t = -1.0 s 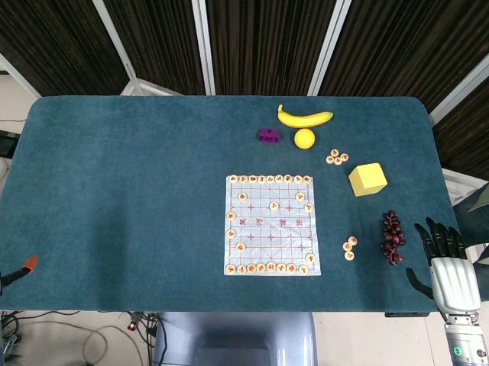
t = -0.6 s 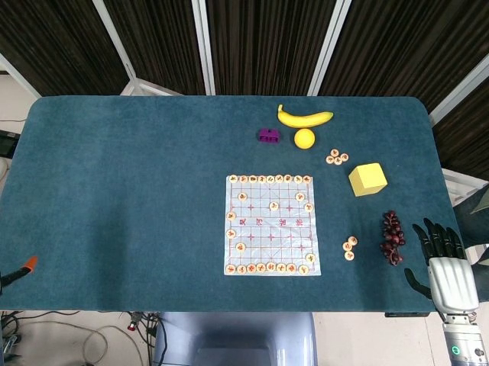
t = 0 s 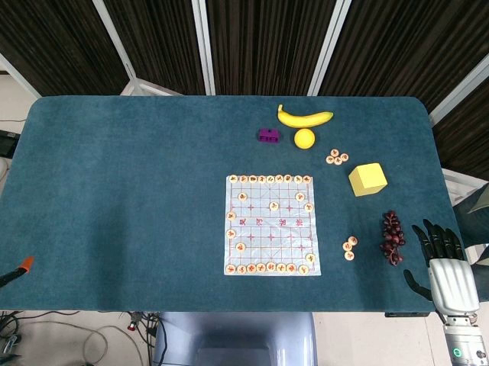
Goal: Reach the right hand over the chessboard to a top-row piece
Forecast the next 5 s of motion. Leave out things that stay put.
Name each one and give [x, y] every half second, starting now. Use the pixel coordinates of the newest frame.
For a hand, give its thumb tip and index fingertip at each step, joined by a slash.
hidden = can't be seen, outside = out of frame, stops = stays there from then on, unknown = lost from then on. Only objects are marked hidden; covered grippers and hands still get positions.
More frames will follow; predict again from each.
right robot hand: [406, 271]/[413, 226] [403, 273]/[411, 227] [381, 251]/[385, 210] [339, 229]/[334, 193] [302, 221]/[297, 193] [284, 217]/[281, 193] [277, 215]/[275, 195] [276, 214]/[274, 197] [273, 213]/[272, 199] [273, 212]/[273, 200] [272, 208]/[272, 197]

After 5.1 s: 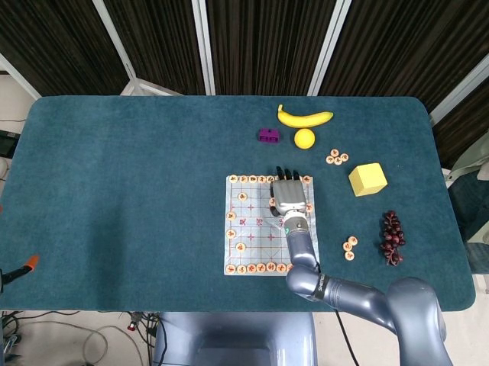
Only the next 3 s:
right robot hand: [272, 207]/[272, 196] [276, 202]/[276, 191] [274, 203]/[274, 192] [271, 204]/[271, 193] [271, 203]/[270, 189] [272, 207]/[270, 186] [306, 211]/[300, 173]

